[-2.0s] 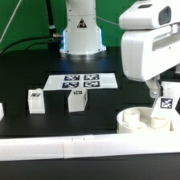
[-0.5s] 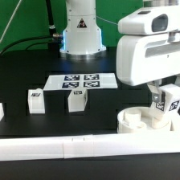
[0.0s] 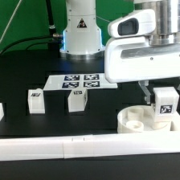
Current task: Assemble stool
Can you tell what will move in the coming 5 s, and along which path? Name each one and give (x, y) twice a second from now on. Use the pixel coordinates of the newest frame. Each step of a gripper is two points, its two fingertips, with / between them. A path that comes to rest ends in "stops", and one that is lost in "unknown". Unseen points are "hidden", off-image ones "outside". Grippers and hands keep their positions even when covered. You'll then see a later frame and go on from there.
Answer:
white stool leg: (165, 106) (161, 106) (156, 108) (156, 109) (157, 109) (157, 109) (157, 109) (157, 109) stops
gripper: (155, 102)/(174, 101) (151, 102)/(171, 103) (149, 101)/(162, 105) (147, 95)/(176, 102) (143, 89)/outside (145, 89)/(177, 79) (141, 93)/(167, 81) (161, 95)/(165, 83) (166, 107)/(151, 93) (163, 109)/(150, 95) (155, 105)/(157, 99)

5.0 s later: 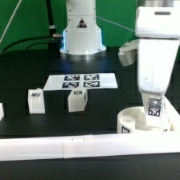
white stool leg: (155, 109) (158, 109) (160, 108) (159, 108) (159, 109) (162, 110) (165, 110) stops
gripper: (155, 105)/(157, 99) (151, 104)/(165, 100) (150, 103)/(169, 101) (151, 101)/(170, 104) (153, 99)/(166, 105) (159, 98)/(165, 106) (173, 101)/(169, 109) (177, 94)/(175, 108) (176, 79)/outside (164, 81)/outside (168, 81)/outside

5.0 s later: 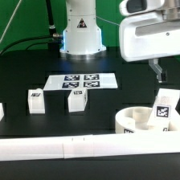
white round stool seat: (142, 124) (142, 124) (142, 124) (142, 124) (143, 123) (143, 123) (143, 123) (143, 121) (143, 120) (143, 123) (142, 123)
white stool leg: (164, 109) (164, 109) (164, 109) (164, 109) (163, 109) (161, 112) (152, 115) (138, 116) (127, 114) (128, 112) (129, 112)
gripper: (168, 81)/outside (160, 87)/outside (161, 95)/(177, 83) (167, 108)/(172, 96) (166, 105)/(173, 99) (159, 110)/(172, 105) (144, 112)/(164, 108) (130, 111)/(151, 112) (117, 109)/(132, 113) (114, 105)/(128, 112) (93, 84)/(119, 90)

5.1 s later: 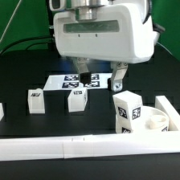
gripper: (87, 83)/(112, 89) (89, 84)/(115, 90) (75, 83)/(102, 88) (73, 84)/(99, 88) (62, 82)/(87, 87) (60, 81)/(85, 86) (55, 79)/(79, 85) (61, 87)/(90, 87) (59, 91)/(91, 91) (61, 95)/(94, 93) (55, 89)/(86, 87)

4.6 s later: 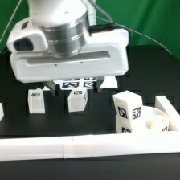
white stool leg: (78, 98) (78, 98) (78, 98) (78, 98) (78, 98) (78, 98) (78, 98) (79, 74) (86, 64) (107, 64) (132, 66)
gripper: (60, 94)/(93, 92) (55, 86)/(86, 83) (57, 93)/(87, 91) (58, 92)/(87, 91) (64, 99)/(92, 99) (65, 99)/(90, 99) (71, 99)/(84, 99) (68, 77)/(83, 77) (76, 67)/(93, 67) (125, 51)/(143, 51) (137, 55)/(156, 54)

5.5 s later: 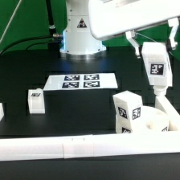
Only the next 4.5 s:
white stool leg: (157, 67) (161, 73) (161, 81) (159, 90) (159, 96) (159, 100) (157, 101) stops
gripper: (147, 56)/(167, 52) (151, 61)/(171, 57) (146, 68)/(164, 64) (150, 80)/(169, 77) (148, 87)/(167, 84) (150, 90)/(168, 87) (148, 90)/(169, 87) (141, 91)/(177, 86) (141, 91)/(177, 86) (138, 79)/(174, 75)

